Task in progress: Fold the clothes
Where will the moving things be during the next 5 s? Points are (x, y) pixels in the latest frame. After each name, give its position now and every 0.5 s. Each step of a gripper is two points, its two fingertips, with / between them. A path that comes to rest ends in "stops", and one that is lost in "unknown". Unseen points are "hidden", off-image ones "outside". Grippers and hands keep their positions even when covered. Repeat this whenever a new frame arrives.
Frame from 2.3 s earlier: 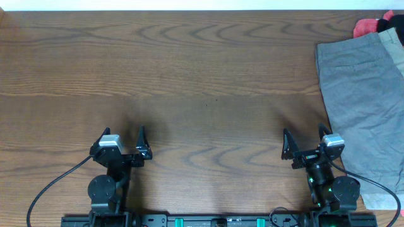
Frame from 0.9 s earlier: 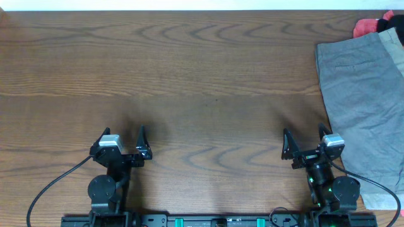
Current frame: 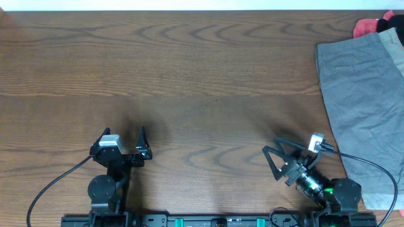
dark grey shorts: (367, 113) (367, 113) (367, 113) (367, 113) (367, 113) (367, 113) (369, 112) (372, 108) (353, 104) (278, 102) (237, 110)
robot's right gripper: (265, 148)/(274, 139) (280, 137)/(291, 123) (302, 67)/(334, 76) (310, 48)/(344, 51) (308, 63)/(335, 59) (321, 67)/(329, 66) (329, 66)/(329, 66) (350, 44)/(350, 44) (331, 37)/(331, 37) (218, 53)/(218, 53) (168, 84)/(168, 84)

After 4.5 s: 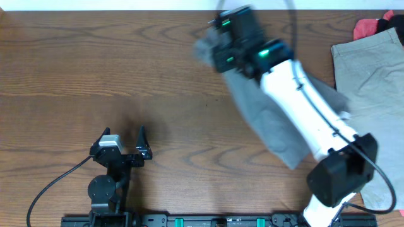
dark grey shorts: (278, 102) (237, 110) (221, 118) (221, 118) (221, 118) (221, 115) (220, 112) (221, 110) (223, 108) stops
robot's right gripper: (218, 53)/(218, 53) (168, 84)/(168, 84) (165, 102)/(172, 98) (249, 94)/(284, 92) (287, 113)/(318, 121) (280, 130)/(300, 137) (286, 128)/(286, 128) (293, 106)/(295, 107) (285, 111)/(311, 118) (305, 79)/(338, 87) (306, 79)/(339, 88)

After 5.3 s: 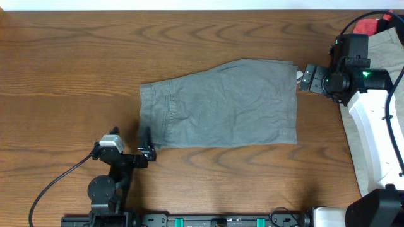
dark grey shorts: (224, 107) (224, 107) (224, 107) (224, 107) (224, 107) (224, 107) (224, 107) (225, 107) (215, 109) (191, 110) (194, 108)
robot's left gripper: (122, 128)/(150, 128) (145, 129)/(167, 135) (131, 121)/(160, 118) (130, 107)/(159, 101) (134, 114)/(160, 108) (139, 120)/(164, 116) (139, 121)/(163, 117) (155, 124)/(155, 124) (137, 134)/(138, 133) (116, 109)/(117, 109) (143, 100)/(144, 100)

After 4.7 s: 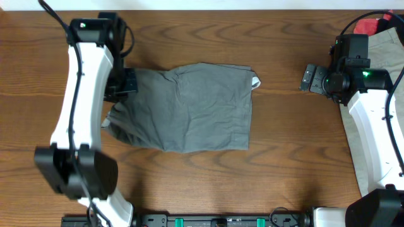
dark grey shorts: (183, 108) (201, 107) (218, 107) (220, 107) stops
robot's left gripper: (120, 102)/(121, 102) (168, 95)/(169, 95) (211, 97)/(211, 97) (223, 103)/(224, 103) (211, 104)/(235, 109) (205, 97)/(237, 103) (225, 110)/(237, 112) (251, 124)/(252, 124) (251, 133)/(251, 133) (253, 92)/(254, 93) (248, 80)/(252, 81)

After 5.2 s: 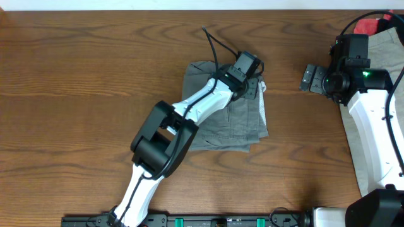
dark grey shorts: (223, 108) (221, 106) (221, 106) (221, 106) (221, 106) (221, 106) (221, 105) (191, 96) (143, 81) (94, 66) (85, 50)
robot's left gripper: (245, 86)/(250, 87) (236, 73)/(263, 78) (174, 68)/(206, 68) (145, 101)/(171, 94) (167, 118)/(189, 114) (172, 117)/(192, 114) (184, 115)/(193, 114) (167, 90)/(168, 90) (83, 94)/(83, 94) (79, 91)/(79, 90) (89, 76)/(89, 76)

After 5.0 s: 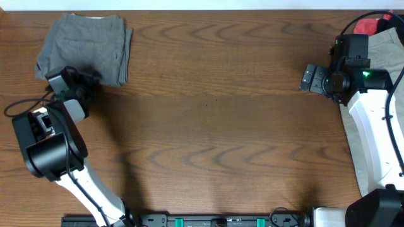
dark grey shorts: (85, 50) (85, 40) stops
robot's left gripper: (89, 76)/(89, 76) (87, 66)/(87, 65) (90, 64)/(91, 57) (92, 70)/(95, 48) (68, 77)/(75, 51) (76, 115)/(88, 87) (90, 162)/(113, 134) (92, 169)/(116, 141) (109, 157)/(134, 138) (130, 145)/(155, 137) (117, 137)/(144, 131)

